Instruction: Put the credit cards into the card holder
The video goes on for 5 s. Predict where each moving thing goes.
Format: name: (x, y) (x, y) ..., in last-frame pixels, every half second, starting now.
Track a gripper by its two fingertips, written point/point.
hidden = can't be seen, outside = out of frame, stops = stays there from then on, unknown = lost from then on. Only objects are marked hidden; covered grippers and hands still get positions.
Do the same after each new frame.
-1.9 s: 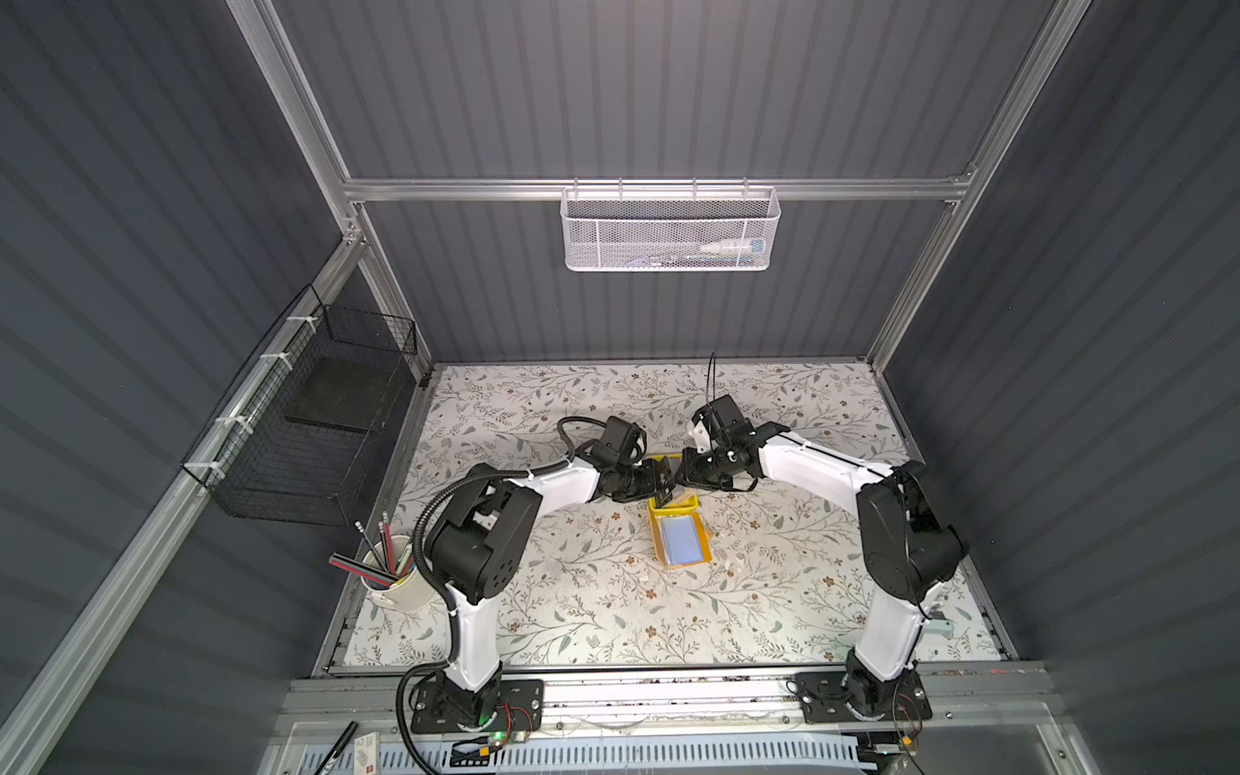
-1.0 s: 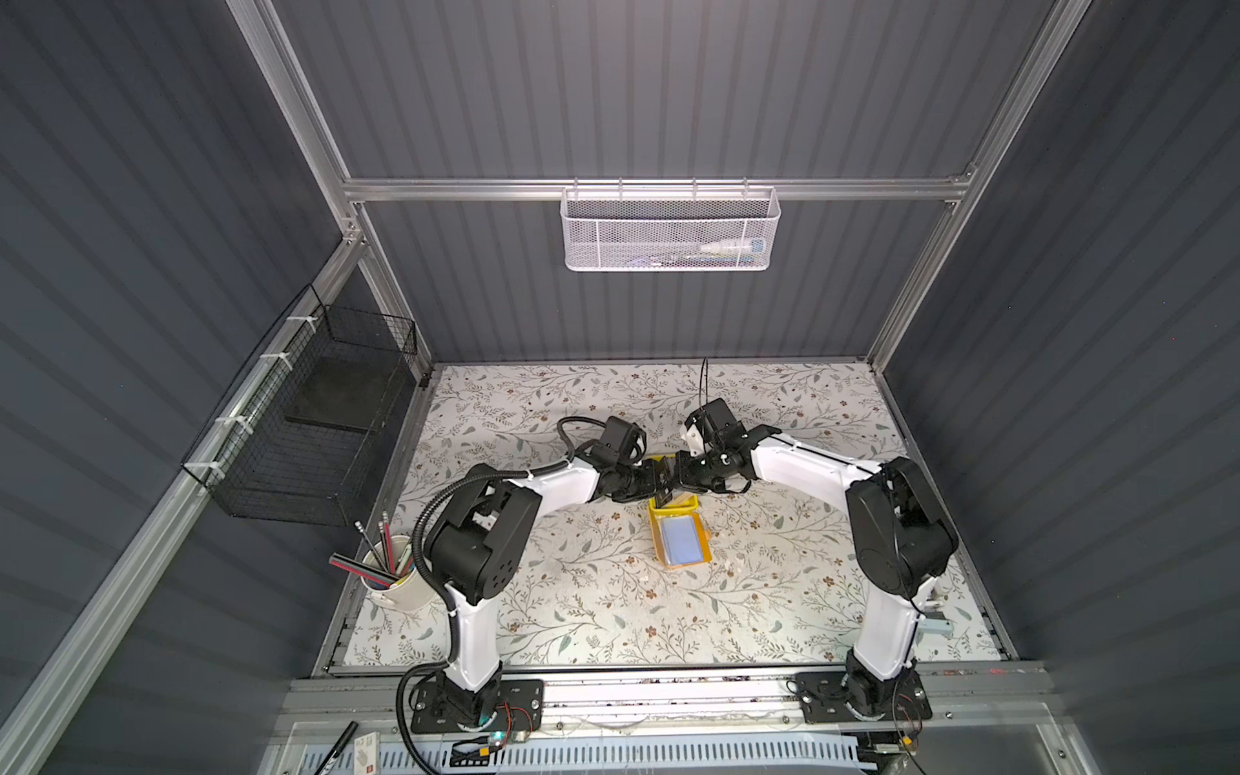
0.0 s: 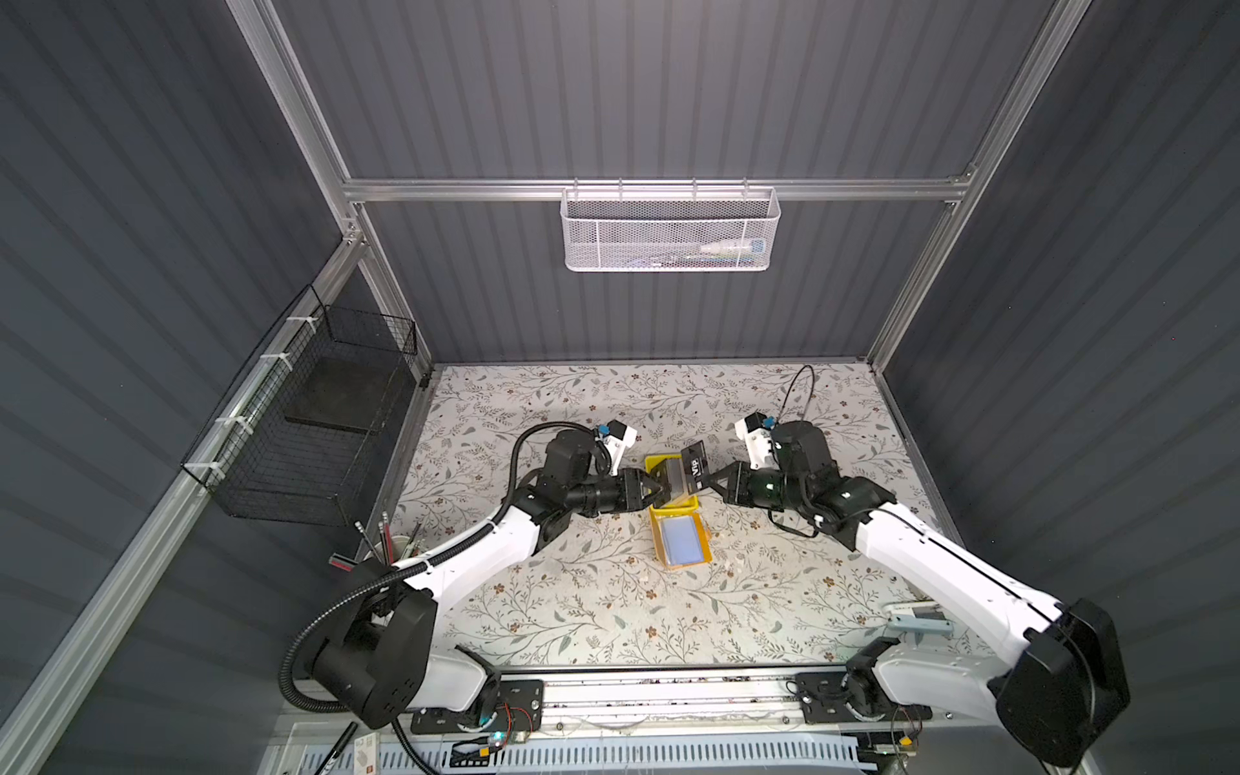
black credit card: (694, 465) (695, 469) (693, 473) (691, 478) (687, 489) (678, 504) (672, 511) (669, 510) (667, 511) (662, 517) (655, 529)
left gripper: (665, 484)/(665, 494) (681, 477)/(681, 493) (690, 477)/(690, 489) (689, 479)/(689, 487) (684, 488)/(684, 496) (672, 502)/(672, 509) (664, 508)/(664, 513) (663, 506)/(663, 512) (663, 507)/(663, 513) (658, 513)/(658, 519) (650, 525)/(650, 531)
right gripper: (703, 477)/(703, 482) (705, 485)/(705, 491) (703, 488)/(704, 494) (705, 493)/(706, 500) (711, 509)/(711, 517) (698, 534)/(699, 542) (676, 544)/(680, 556) (663, 547)/(667, 560) stops

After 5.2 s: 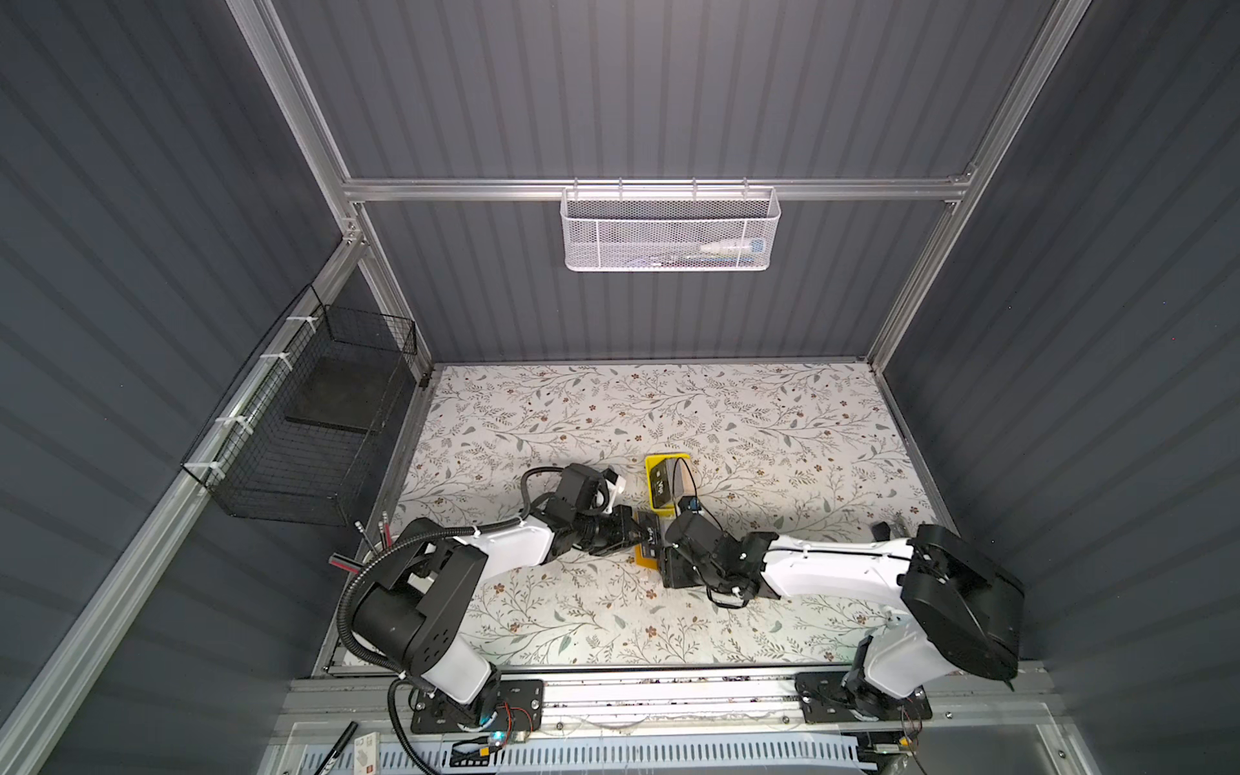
right gripper: (659, 554)/(663, 566) (690, 541)/(692, 552) (705, 546)/(705, 560) stops

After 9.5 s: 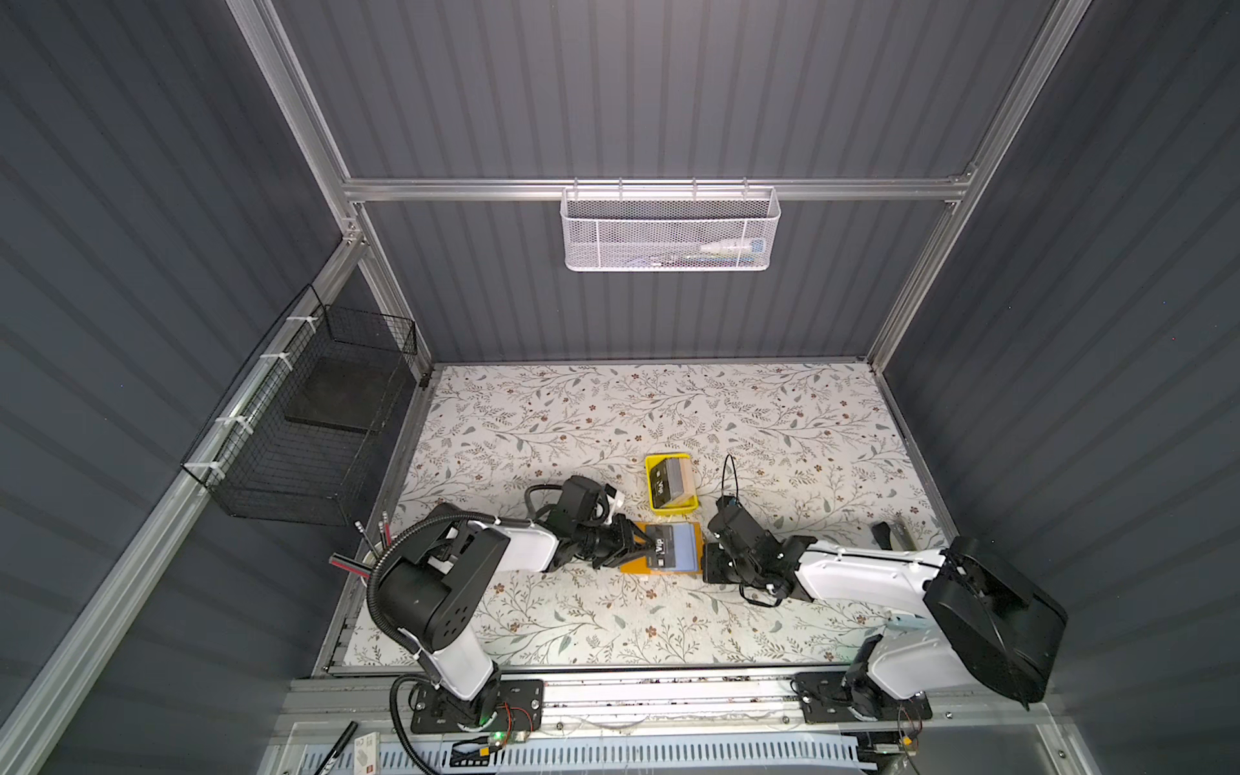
left gripper: (655, 542)/(655, 548) (655, 542)/(655, 549) (655, 541)/(655, 550) (663, 542)/(663, 550) (671, 542)/(671, 550) (666, 542)/(666, 551) (658, 542)/(658, 552) (655, 542)/(655, 552) (655, 543)/(655, 553) (657, 540)/(657, 549) (659, 515)/(659, 523)
right gripper: (703, 554)/(703, 568) (704, 553)/(704, 567) (705, 552)/(705, 566) (704, 552)/(704, 566) (703, 552)/(703, 566) (697, 551)/(698, 562) (689, 549)/(691, 558) (681, 548)/(683, 556) (677, 548)/(679, 556) stops

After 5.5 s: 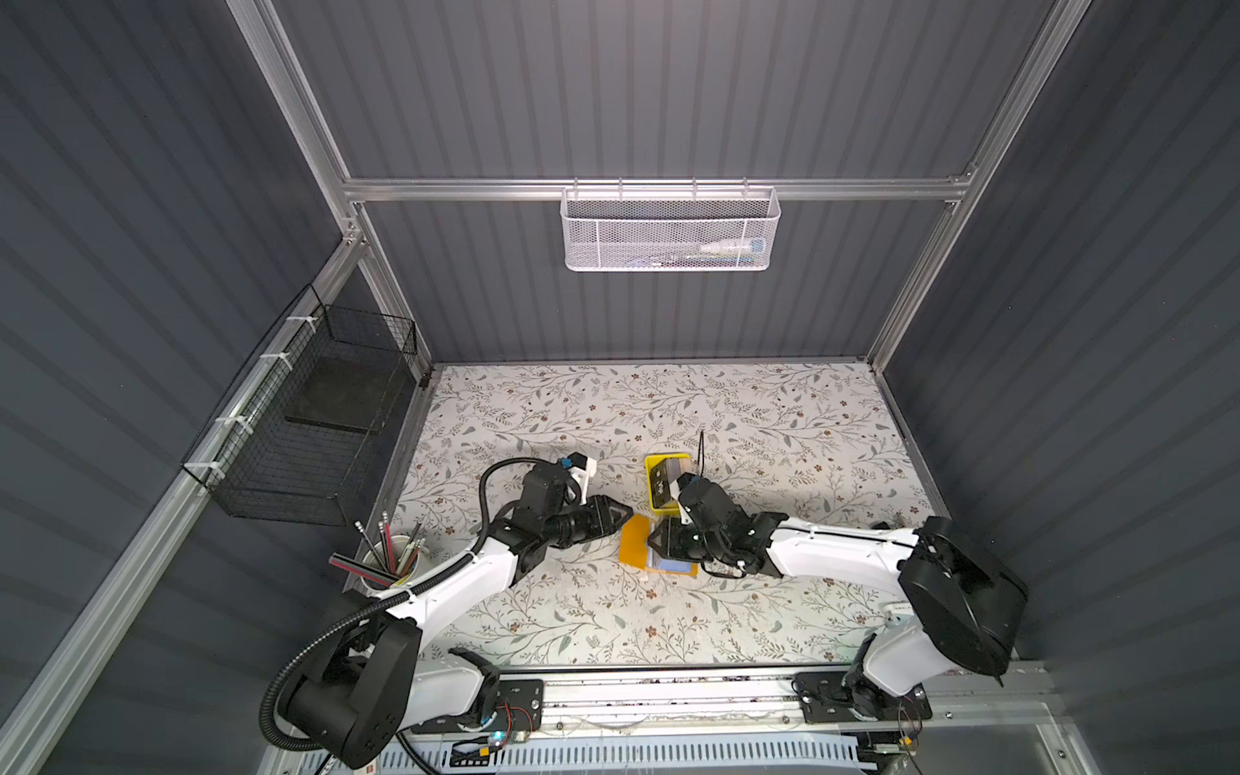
left gripper: (632, 508)/(632, 515) (630, 511)/(630, 519) (628, 515)/(628, 522) (636, 494)/(636, 503) (644, 475)/(644, 484) (644, 475)/(644, 483) (642, 489)/(642, 497) (647, 494)/(647, 502) (648, 491)/(648, 499) (650, 481)/(650, 492) (654, 473)/(654, 486)
right gripper: (649, 537)/(651, 546) (655, 524)/(658, 537) (661, 512)/(665, 527) (673, 494)/(676, 511) (677, 476)/(679, 494) (673, 469)/(675, 488) (673, 478)/(675, 495) (667, 479)/(669, 495) stops

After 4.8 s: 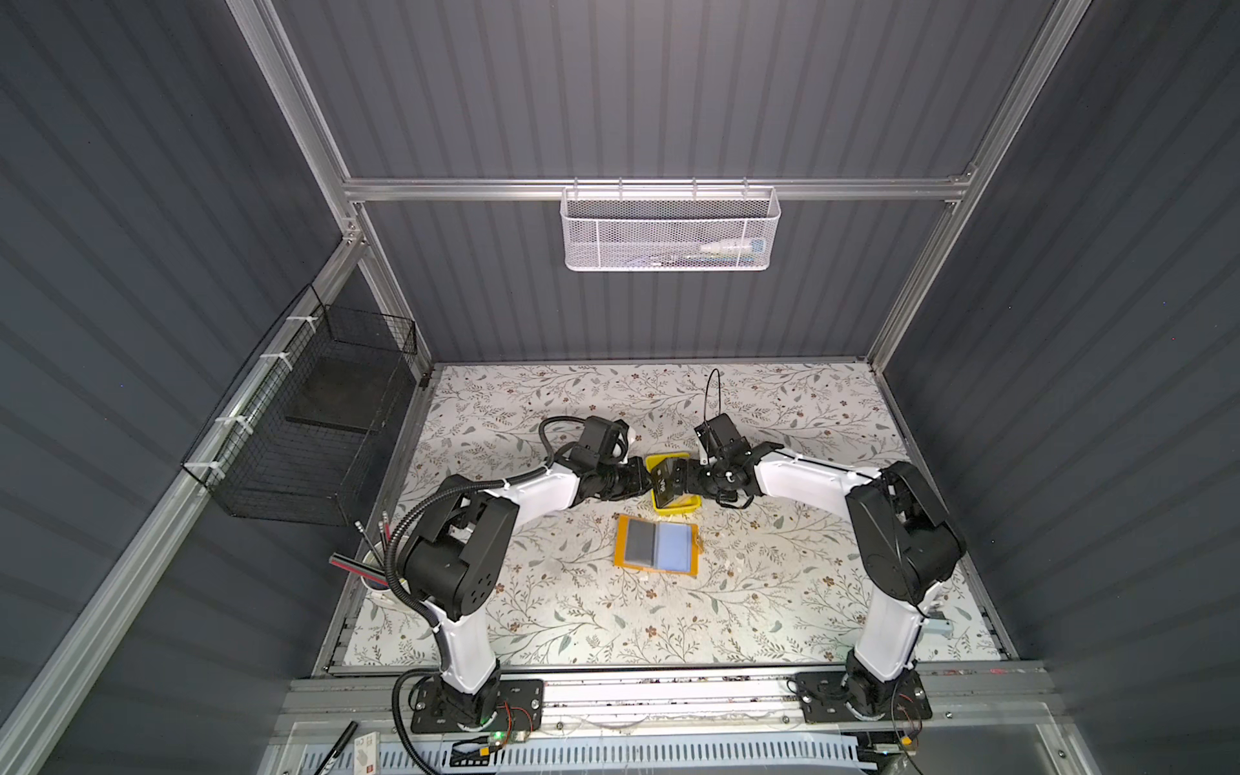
black credit card: (663, 482) (666, 482) (669, 482) (670, 482) (672, 482) (672, 482) (672, 482) (680, 480) (691, 481) (703, 490) (700, 489)
left gripper: (651, 477)/(651, 488) (660, 468)/(660, 481) (665, 471)/(665, 484) (668, 469)/(668, 483) (671, 468)/(671, 483) (672, 468)/(672, 482) (672, 469)/(672, 482) (667, 477)/(667, 490) (671, 485)/(670, 498) (692, 482)/(690, 500) (693, 487)/(691, 498)
right gripper: (661, 475)/(663, 490) (668, 473)/(669, 488) (675, 473)/(677, 486) (679, 474)/(680, 485) (682, 474)/(683, 485) (682, 476)/(682, 485) (680, 477)/(680, 486) (689, 483)/(689, 490) (702, 491)/(702, 497) (713, 504)/(713, 510) (710, 504)/(710, 510)

